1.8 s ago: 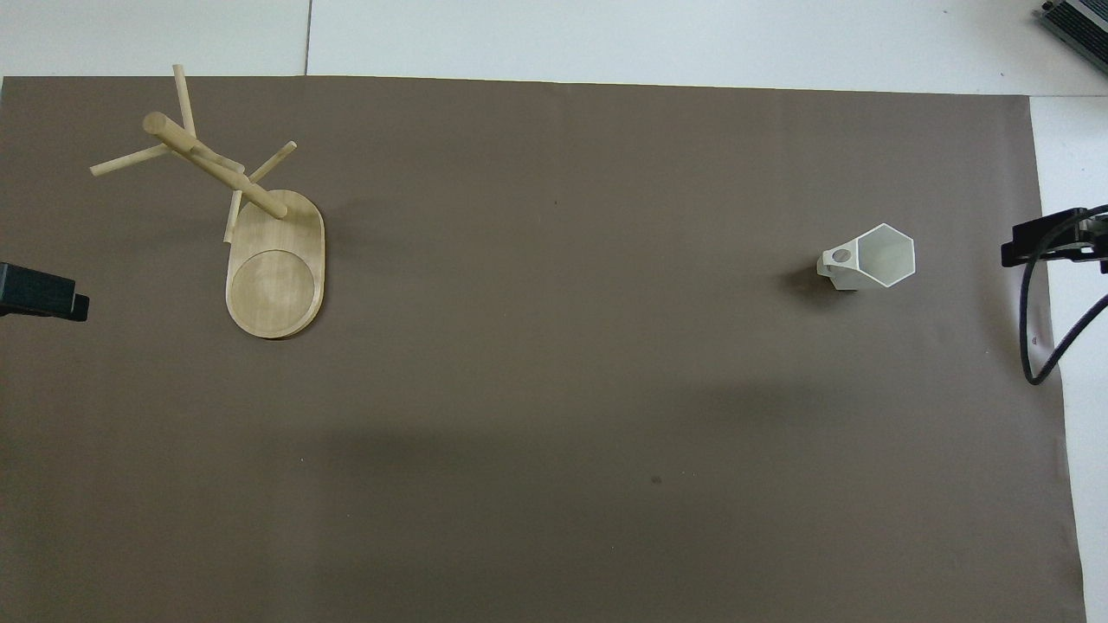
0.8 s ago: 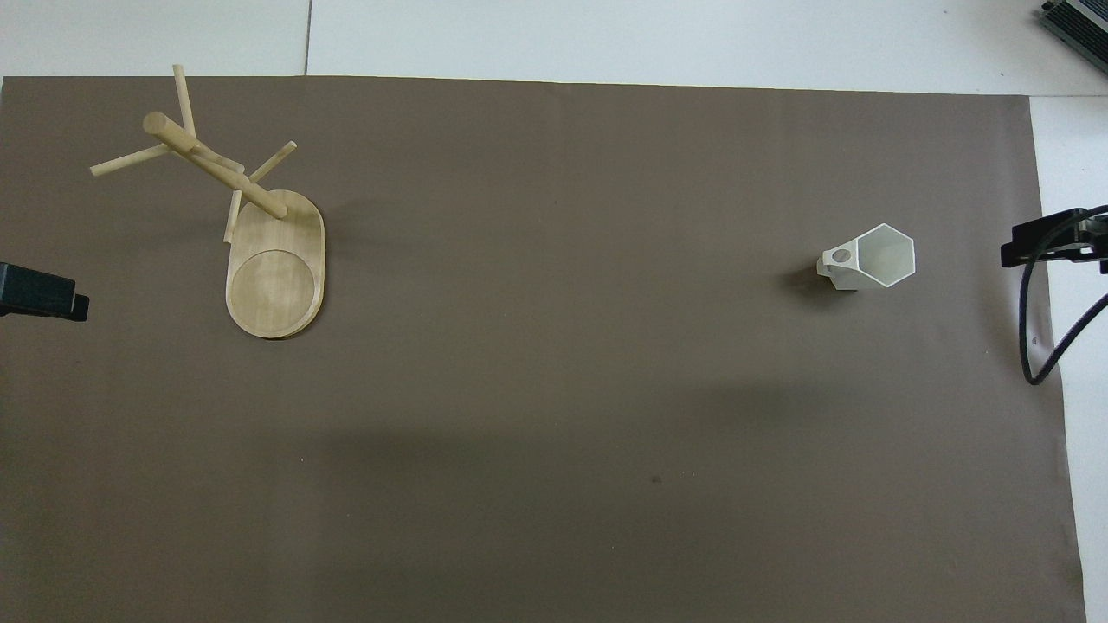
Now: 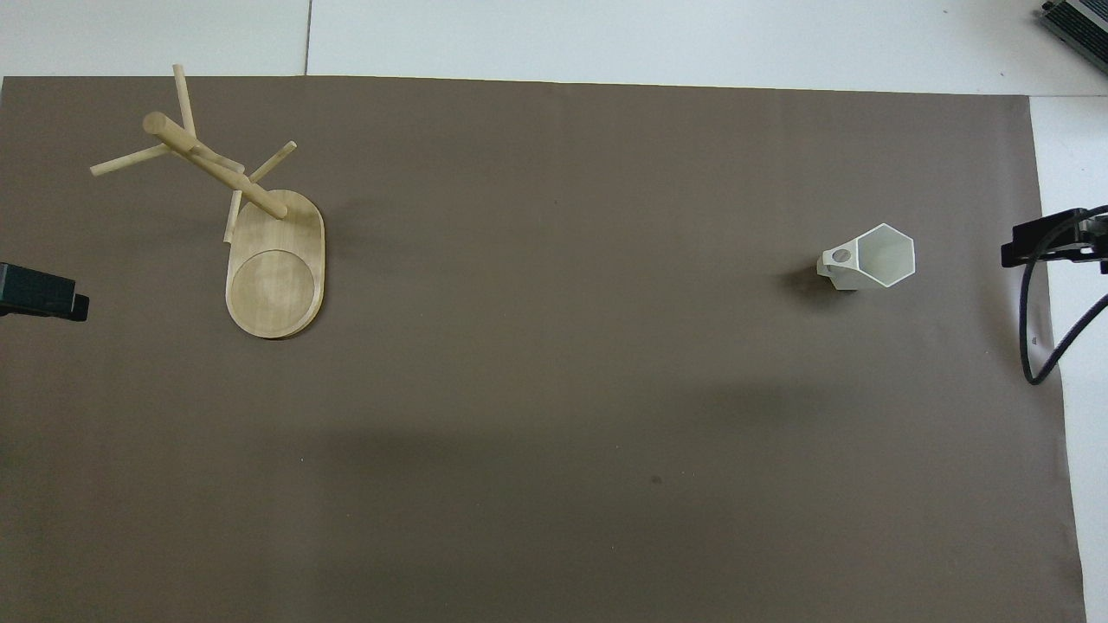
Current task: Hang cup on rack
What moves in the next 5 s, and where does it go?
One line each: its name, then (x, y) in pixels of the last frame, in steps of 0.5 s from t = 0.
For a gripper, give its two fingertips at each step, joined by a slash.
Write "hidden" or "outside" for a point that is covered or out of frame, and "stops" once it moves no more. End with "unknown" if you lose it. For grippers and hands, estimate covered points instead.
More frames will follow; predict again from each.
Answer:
robot's right gripper: (1104, 261)/(1011, 255) (1103, 262)/(1010, 256) (1083, 235)/(994, 229) (1019, 237)/(941, 234) (964, 245)/(895, 248) (951, 252)/(885, 256) (944, 255)/(879, 259) (929, 257)/(886, 260) (906, 259)/(902, 259) (906, 260)/(904, 260) (913, 263)/(910, 263)

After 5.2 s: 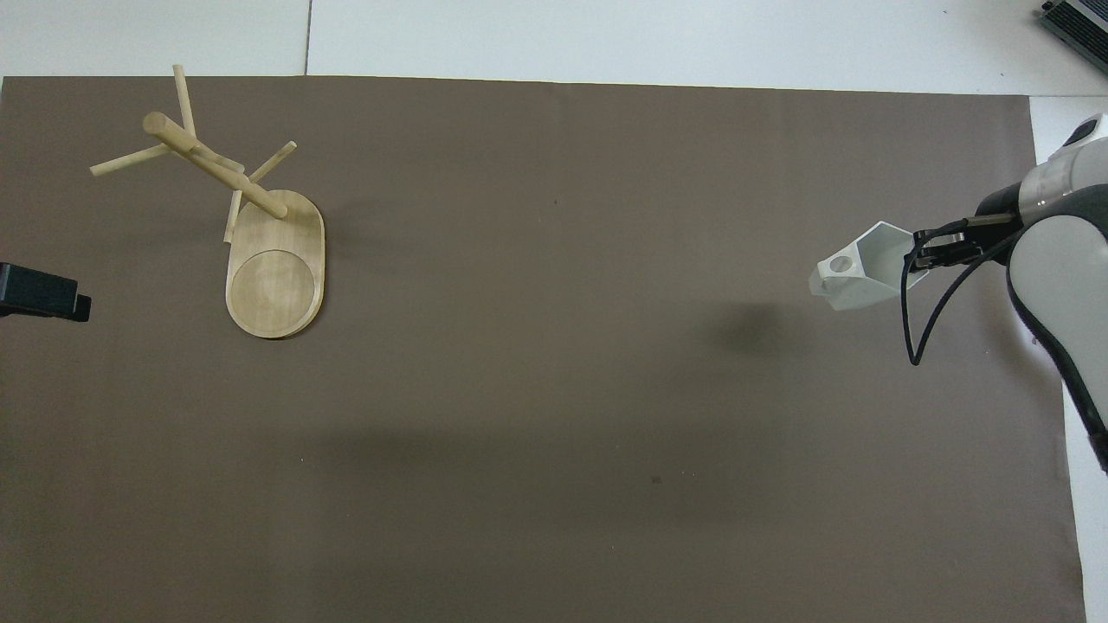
white faceted cup: (867, 267) (831, 275) (579, 288) (424, 280) (377, 297) (360, 304) (359, 302) (355, 299) stops
robot's left gripper: (76, 308)/outside (119, 329)/(20, 345) (236, 345)/(172, 408) (284, 314)/(273, 404) (316, 287)/(321, 370) (289, 261)/(304, 342) (306, 253)/(324, 335) (311, 248)/(330, 331) (312, 242)/(332, 326) (307, 236)/(330, 316) (319, 255)/(335, 337)
robot's right gripper: (910, 262)/(907, 263) (790, 279)/(787, 279) (605, 291)/(601, 291) (472, 287)/(468, 287) (417, 313)/(414, 313) (417, 313)/(414, 312) (414, 312)/(411, 311) stops

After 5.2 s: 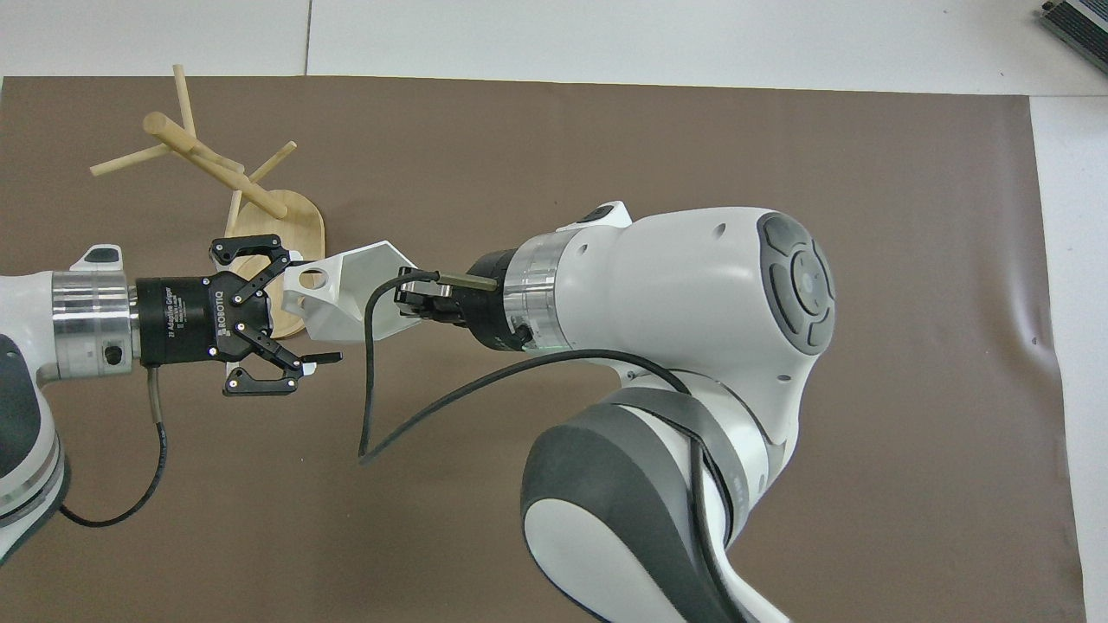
white faceted cup: (351, 294) (351, 294) (351, 291) (347, 280) (346, 278) (347, 275) (346, 271) (336, 265) (315, 262) (305, 249) (311, 221)
robot's left gripper: (325, 268)/(336, 351) (306, 269)/(315, 353) (295, 250)/(311, 334) (312, 245)/(329, 329) (320, 240)/(337, 326) (339, 247)/(354, 321) (343, 251)/(355, 318) (325, 245)/(340, 310) (301, 257)/(316, 319) (275, 237)/(304, 285) (293, 228)/(329, 267)
robot's right gripper: (410, 305)/(407, 304) (410, 305)/(407, 304) (411, 303)/(407, 302) (407, 291)/(403, 290) (407, 290)/(403, 289) (409, 285)/(405, 284) (409, 283)/(406, 282) (427, 291)/(384, 278) (445, 296)/(372, 274) (452, 296)/(371, 271) (518, 246)/(438, 233)

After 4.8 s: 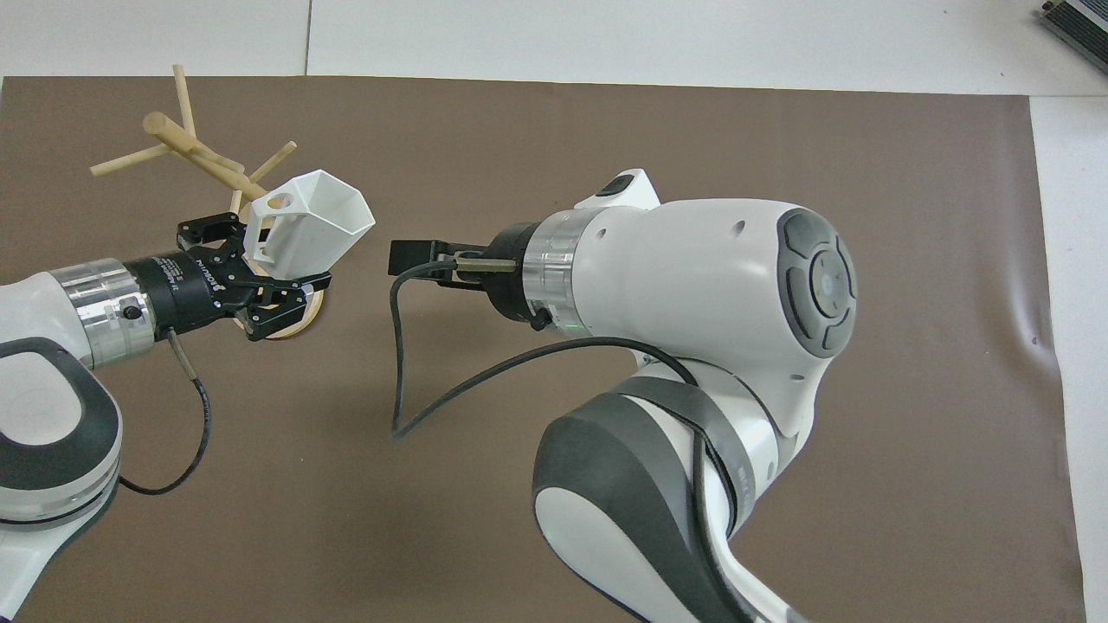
white faceted cup: (312, 225) (308, 213) (289, 200) (287, 198) (284, 190) (282, 187) (276, 183) (264, 181) (253, 178) stops
robot's left gripper: (289, 231)/(324, 272) (282, 221)/(321, 258) (266, 213)/(308, 247) (264, 209)/(308, 240) (258, 202)/(303, 232) (252, 198)/(298, 226) (244, 198)/(291, 224) (241, 200)/(288, 224) stops
robot's right gripper: (487, 269)/(404, 257) (618, 189)/(545, 168) (792, 146)/(725, 128) (907, 161)/(837, 153) (992, 182)/(915, 187) (1033, 208)/(949, 217) (1042, 248)/(958, 258) (1059, 281)/(972, 292) (1076, 295)/(986, 308) (1083, 277)/(990, 285) (1079, 283)/(986, 277)

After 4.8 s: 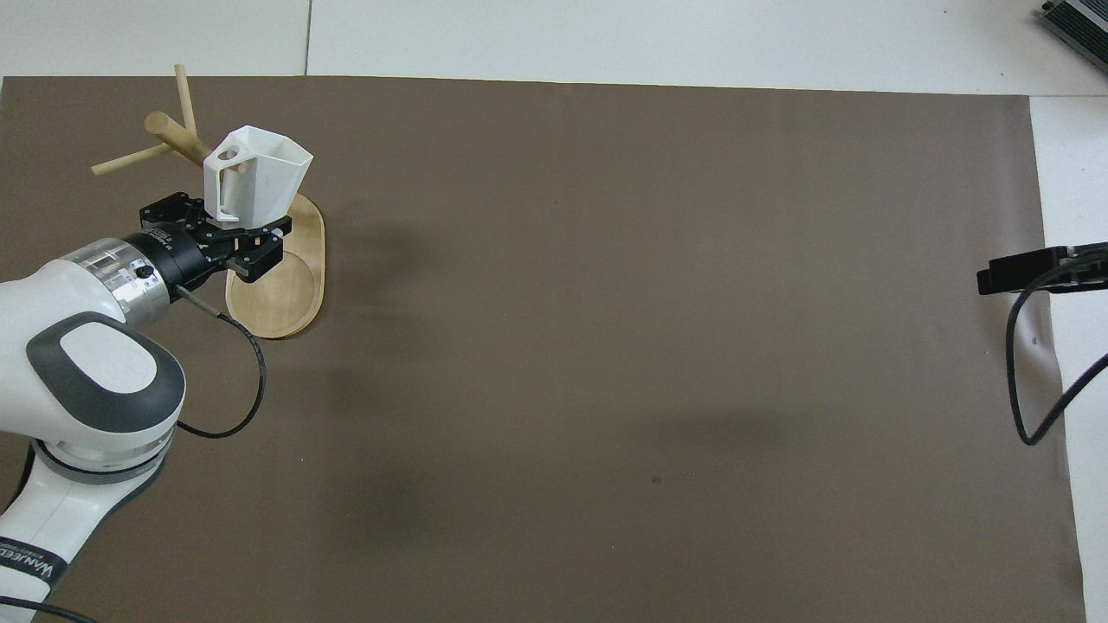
robot's left gripper: (235, 196)/(283, 218) (233, 195)/(281, 217) (229, 196)/(276, 216) (214, 196)/(275, 221) (205, 195)/(267, 223) (206, 193)/(260, 247) (217, 222)/(237, 300) (181, 248)/(135, 312) (165, 275)/(83, 299) (140, 264)/(47, 278) (139, 265)/(44, 277)

